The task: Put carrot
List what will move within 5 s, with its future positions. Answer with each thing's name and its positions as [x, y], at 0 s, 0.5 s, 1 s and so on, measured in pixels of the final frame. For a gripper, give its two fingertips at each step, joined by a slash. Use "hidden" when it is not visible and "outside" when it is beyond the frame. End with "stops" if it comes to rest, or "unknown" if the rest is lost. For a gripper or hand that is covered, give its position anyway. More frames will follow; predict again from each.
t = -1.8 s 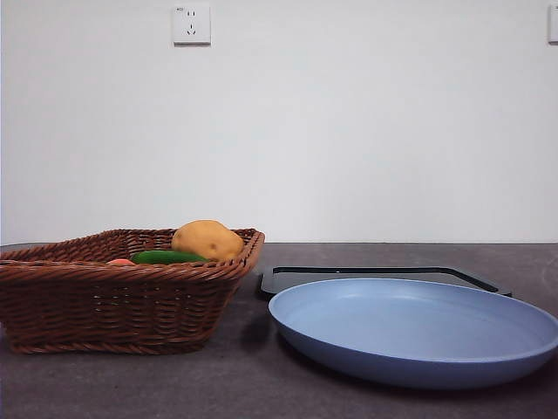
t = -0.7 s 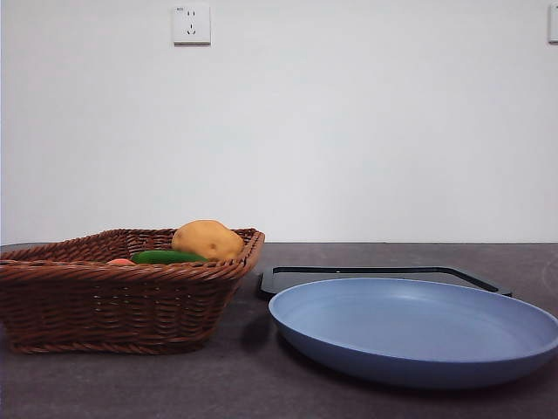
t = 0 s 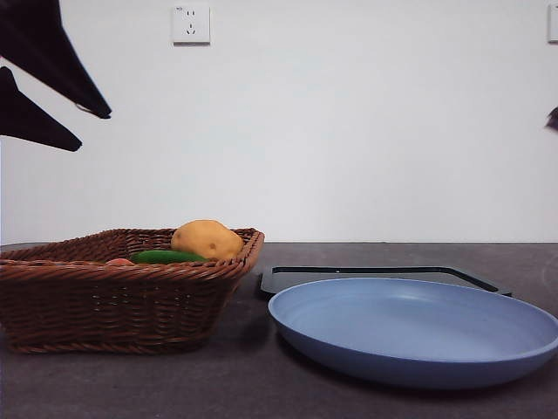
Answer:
toy carrot with green leaves: [120, 285] [120, 285] [120, 284] [114, 282] [144, 214] [282, 43] [371, 154] [378, 218] [393, 239] [372, 261] [366, 263]
blue plate: [415, 332] [413, 330] [419, 240] [420, 229] [422, 221] [425, 225] [425, 228] [428, 239] [416, 249] [382, 265] [376, 270]
left gripper: [109, 114]/[79, 146] [119, 112]/[82, 148] [133, 166]/[74, 196] [138, 233]/[85, 246] [174, 219]/[128, 218] [312, 48]/[267, 45] [413, 159]/[366, 159] [404, 199]/[359, 205] outside outside outside
right gripper: outside [522, 329]/[539, 340] [532, 245]/[544, 256] [534, 233]/[547, 245] [537, 225]/[549, 237] [540, 228]/[552, 239] [540, 228]/[552, 240] [546, 237]/[556, 249] [515, 243]/[523, 251] [457, 260]/[465, 263] [439, 233]/[473, 245]

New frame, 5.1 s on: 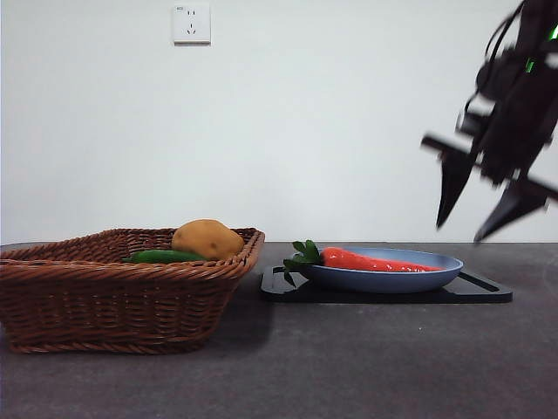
right gripper: [438, 229]/[475, 242] [490, 99]/[556, 106] [483, 63]/[542, 64] [486, 72]/[550, 73] [490, 85]/[556, 87] stops

